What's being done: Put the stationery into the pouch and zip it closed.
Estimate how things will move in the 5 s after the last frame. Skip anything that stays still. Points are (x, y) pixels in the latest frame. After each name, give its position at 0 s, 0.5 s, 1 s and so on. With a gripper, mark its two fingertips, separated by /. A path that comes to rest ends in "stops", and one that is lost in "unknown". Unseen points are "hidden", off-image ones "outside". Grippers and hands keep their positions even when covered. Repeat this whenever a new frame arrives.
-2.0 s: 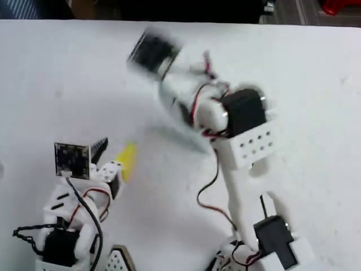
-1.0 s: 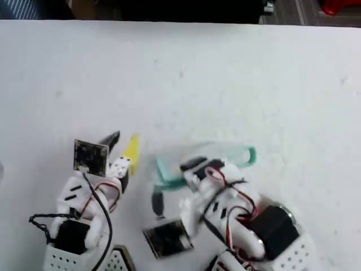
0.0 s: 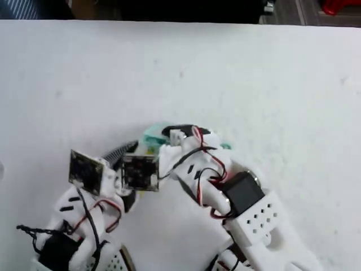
clear zip pouch with teal trim: (185, 145) (193, 141) (199, 138) (191, 134) (185, 148) (176, 142) (172, 136) (163, 118) (168, 111) (171, 110) (172, 110)
left gripper: (138, 141)/(153, 146) (121, 142)/(137, 154) (110, 126)/(129, 130) (126, 129)/(152, 147) (129, 130)/(160, 165) (150, 133)/(171, 161) (157, 130)/(172, 153) (152, 126)/(171, 134) (157, 120)/(172, 126) (160, 118)/(172, 124) (160, 118)/(172, 123)
right gripper: (160, 138)/(162, 132) (170, 134)/(173, 129) (177, 131)/(180, 125) (162, 133)/(164, 126) (156, 153)/(157, 147) (151, 153)/(153, 147) (151, 152)/(150, 136) (165, 124)/(169, 89) (176, 103)/(202, 67) (170, 111)/(191, 92) (163, 121)/(177, 111)

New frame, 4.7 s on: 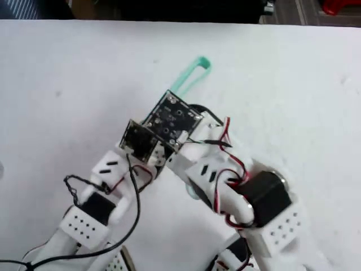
clear zip pouch with teal trim: (172, 110) (171, 110) (169, 114) (167, 117) (167, 117) (167, 117) (168, 117) (168, 117) (168, 117) (165, 116) (162, 117)
right gripper: (165, 117)/(182, 106) (161, 124)/(174, 114) (158, 120)/(166, 113) (164, 104)/(169, 99) (171, 90)/(175, 85) (189, 74)/(194, 70) (213, 60)/(218, 57) (220, 55)/(225, 53) (210, 61)/(231, 54) (172, 77)/(213, 62) (156, 88)/(190, 75)

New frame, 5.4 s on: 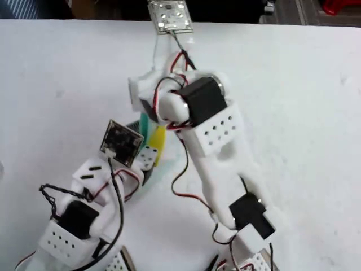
clear zip pouch with teal trim: (158, 117) (157, 106) (155, 79) (197, 113) (196, 113) (196, 113) (195, 114) (192, 117) (185, 120) (179, 123) (177, 124)
left gripper: (152, 118)/(164, 119) (149, 117)/(161, 121) (130, 117)/(155, 126) (98, 115)/(128, 117) (107, 108)/(126, 111) (106, 84)/(116, 85) (127, 92)/(137, 93) (139, 93)/(149, 95) (129, 72)/(141, 73) (120, 51)/(134, 52) (81, 31)/(91, 34)
right gripper: (148, 93)/(175, 85) (156, 79)/(163, 76) (156, 67)/(163, 64) (222, 84)/(230, 83) (246, 89)/(255, 88) (255, 98)/(264, 98) (251, 105)/(258, 105) (245, 101)/(253, 101) (247, 86)/(255, 85) (248, 71)/(256, 69) (254, 64)/(262, 62)

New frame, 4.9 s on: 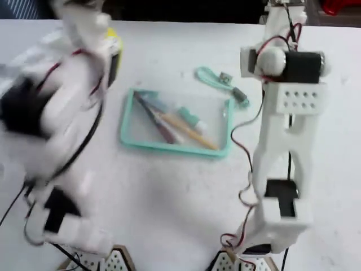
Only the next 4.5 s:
left gripper: (96, 27)/(112, 28) (49, 77)/(49, 80) (43, 168)/(45, 169) (64, 182)/(65, 186) (88, 141)/(90, 143) (94, 146)/(99, 147) (99, 151)/(104, 152) (100, 159)/(105, 160) (100, 167)/(105, 169) (99, 176)/(105, 177)
right gripper: (253, 64)/(261, 62) (256, 88)/(262, 86) (252, 149)/(257, 147) (253, 186)/(258, 183) (240, 160)/(245, 158) (231, 134)/(236, 133) (226, 138)/(230, 136) (224, 155)/(229, 153) (224, 169)/(229, 167) (224, 182)/(229, 181)

